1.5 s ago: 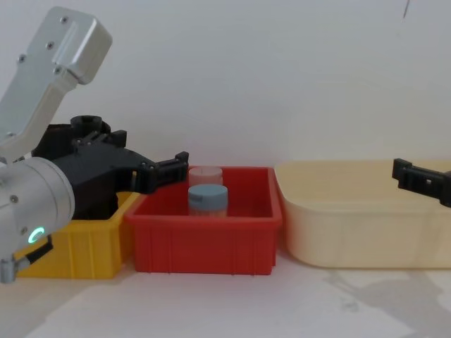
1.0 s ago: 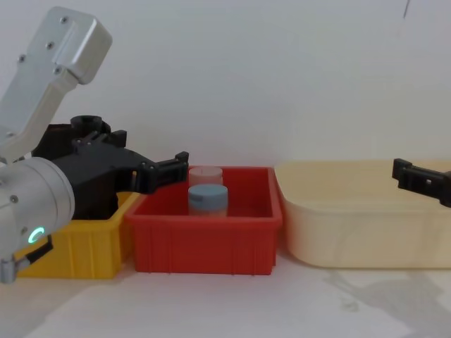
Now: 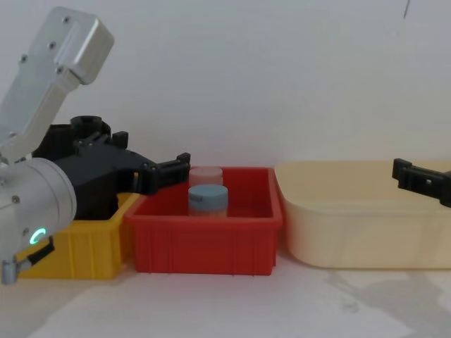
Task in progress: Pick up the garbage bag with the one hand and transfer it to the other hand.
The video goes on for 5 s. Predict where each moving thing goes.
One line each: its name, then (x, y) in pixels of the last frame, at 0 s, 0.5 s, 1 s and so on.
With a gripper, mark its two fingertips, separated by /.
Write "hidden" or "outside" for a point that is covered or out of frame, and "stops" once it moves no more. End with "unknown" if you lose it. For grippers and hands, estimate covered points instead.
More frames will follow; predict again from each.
black garbage bag roll: (58, 190) (58, 190) (58, 190) (58, 190) (58, 190) (58, 190) (57, 190) (54, 182) (65, 141) (101, 77) (162, 70)
left gripper: (185, 170)/(123, 145) (153, 186)/(75, 166) (121, 202)/(27, 187) (94, 192)/(17, 175) (66, 181)/(7, 164) (70, 170)/(19, 157) (73, 166)/(39, 155) (69, 159)/(46, 149) (80, 117)/(59, 107) (118, 49)/(97, 41) (179, 36)/(162, 33)
right gripper: (397, 170)/(450, 165) (397, 170)/(450, 165) (397, 170)/(450, 165) (397, 170)/(450, 165) (397, 170)/(450, 165) (397, 170)/(450, 165) (397, 170)/(450, 165) (397, 170)/(450, 165) (397, 170)/(450, 165) (394, 168)/(448, 164) (377, 161)/(434, 156)

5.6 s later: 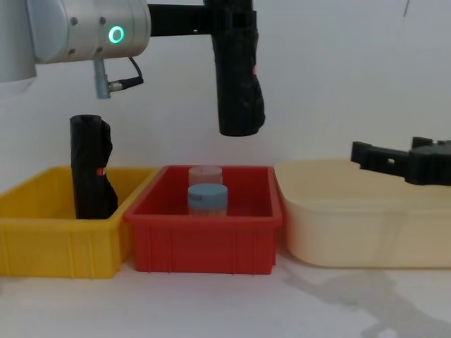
black garbage bag roll: (236, 62) (257, 67) (272, 72) (282, 74) (291, 74) (297, 73) (301, 75) (303, 73) (306, 72) (304, 74) (300, 80)
left gripper: (253, 21)/(240, 23) (277, 24)/(261, 27) (292, 27)/(275, 31) (302, 28)/(285, 32) (312, 27)/(294, 32) (318, 26)/(299, 31) (316, 30)/(297, 35) (315, 31)/(297, 36) (314, 32)/(296, 37) (313, 34)/(295, 39) (312, 36)/(294, 42)
right gripper: (356, 153)/(416, 147) (321, 122)/(380, 122) (295, 104)/(353, 105) (276, 103)/(334, 100) (264, 110)/(319, 102) (268, 115)/(317, 110) (283, 114)/(316, 114) (288, 115)/(317, 116) (294, 116)/(317, 118) (292, 118)/(316, 118) (285, 121)/(312, 119)

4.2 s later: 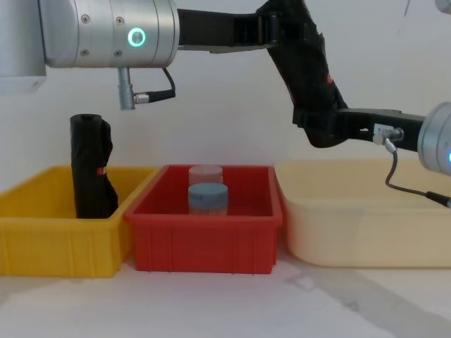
black garbage bag roll: (307, 71) (303, 76) (299, 82) (297, 85) (302, 81) (307, 77) (305, 77) (304, 77) (307, 75) (317, 72) (323, 86)
left gripper: (314, 32)/(296, 37) (312, 35)/(295, 40) (311, 37)/(294, 43) (312, 37)/(294, 44) (319, 30)/(301, 37) (327, 22)/(307, 31) (328, 23)/(306, 32) (329, 25)/(305, 33) (330, 24)/(292, 37) (323, 19)/(259, 39) (281, 13)/(218, 32)
right gripper: (296, 117)/(318, 118) (289, 119)/(314, 119) (283, 121)/(311, 119) (277, 124)/(309, 119) (272, 126)/(311, 121) (268, 128)/(314, 122) (272, 128)/(310, 122) (276, 129)/(306, 123) (283, 124)/(306, 120) (294, 116)/(313, 115) (305, 123)/(319, 122)

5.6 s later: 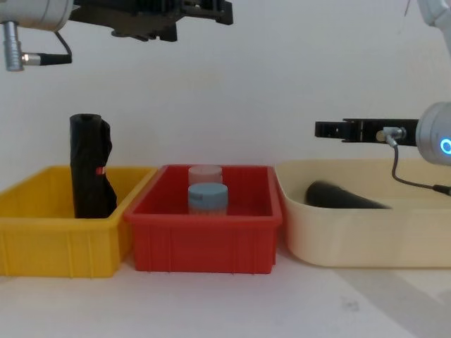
black garbage bag roll: (358, 208) (371, 208) stops
left gripper: (229, 13)/(171, 32) (216, 13)/(159, 32) (213, 13)/(156, 31) stops
right gripper: (318, 130)/(346, 128) (327, 120)/(378, 118) (295, 129)/(347, 119) (260, 150)/(311, 135) (232, 170)/(281, 151) (211, 183)/(258, 161) (195, 189)/(242, 168) (185, 187)/(217, 176) (180, 194)/(209, 183) (176, 199)/(201, 189) (181, 196)/(193, 192)

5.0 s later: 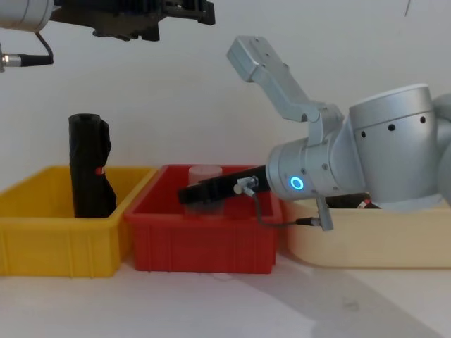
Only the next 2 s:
blue-lidded toothpick jar: (205, 218) (221, 184) (275, 132) (301, 141) (310, 191)
right gripper: (181, 196)/(193, 192) (199, 156)/(215, 153) (256, 103)/(272, 100) (288, 83)/(311, 83) (303, 84)/(340, 88)

